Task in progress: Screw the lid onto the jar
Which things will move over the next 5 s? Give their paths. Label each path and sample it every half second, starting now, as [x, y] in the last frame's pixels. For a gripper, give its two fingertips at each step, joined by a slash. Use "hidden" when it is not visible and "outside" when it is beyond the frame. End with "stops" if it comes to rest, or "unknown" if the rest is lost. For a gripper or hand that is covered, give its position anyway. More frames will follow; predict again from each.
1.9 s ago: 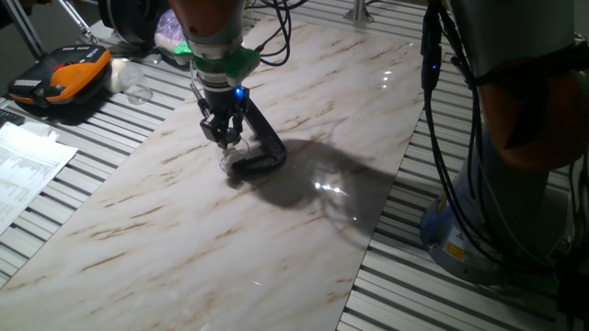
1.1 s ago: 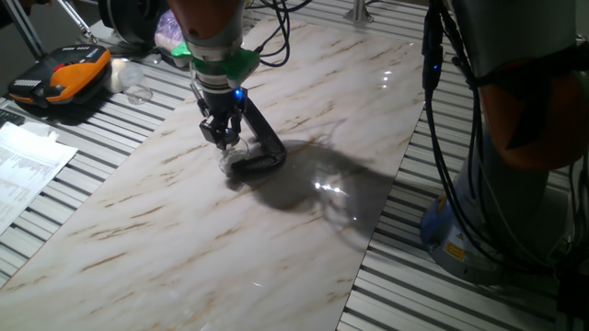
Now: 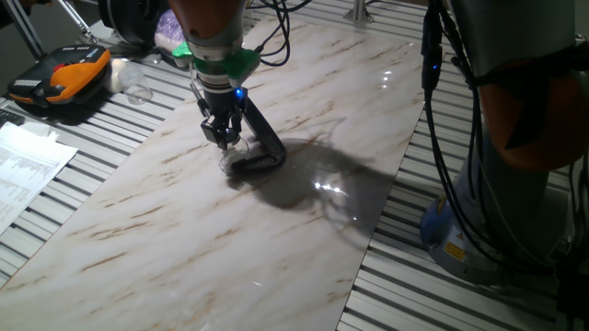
gripper: [223, 145]/[235, 131] [223, 145]/[236, 131] [220, 146]/[237, 128] [222, 138]/[240, 120] [225, 135]/[236, 123] [229, 132]/[233, 128] [228, 134]/[234, 126] [228, 134]/[235, 126] [226, 136]/[237, 123] stops

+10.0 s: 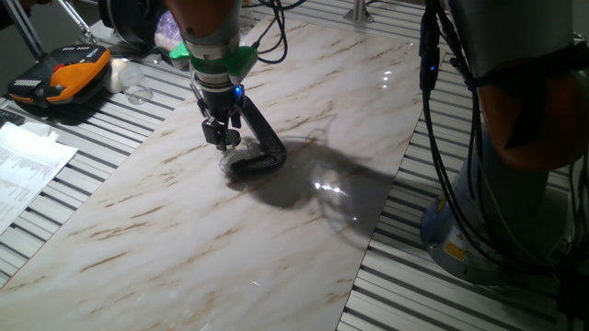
gripper: [221, 147]/[236, 127] [224, 144]/[234, 124] [223, 143]/[234, 126] [225, 141]/[235, 125] [225, 141]/[233, 122] [222, 144]/[226, 122] [220, 144]/[224, 122] [221, 145]/[226, 123] stops

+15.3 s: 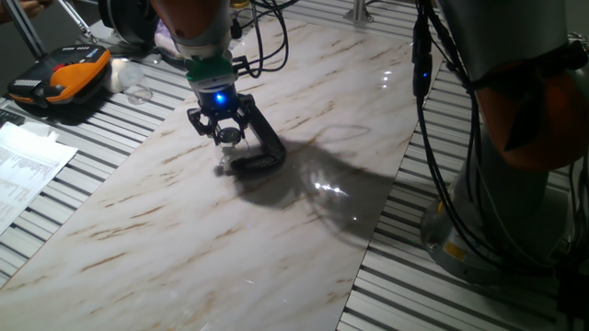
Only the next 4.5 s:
gripper: [218, 141]/[240, 135] [218, 140]/[240, 136] [210, 140]/[246, 132] [210, 141]/[246, 128] [215, 143]/[242, 130] [217, 142]/[242, 126] [215, 147]/[242, 124] [215, 148]/[238, 123] [218, 149]/[234, 122] [220, 148]/[231, 121]

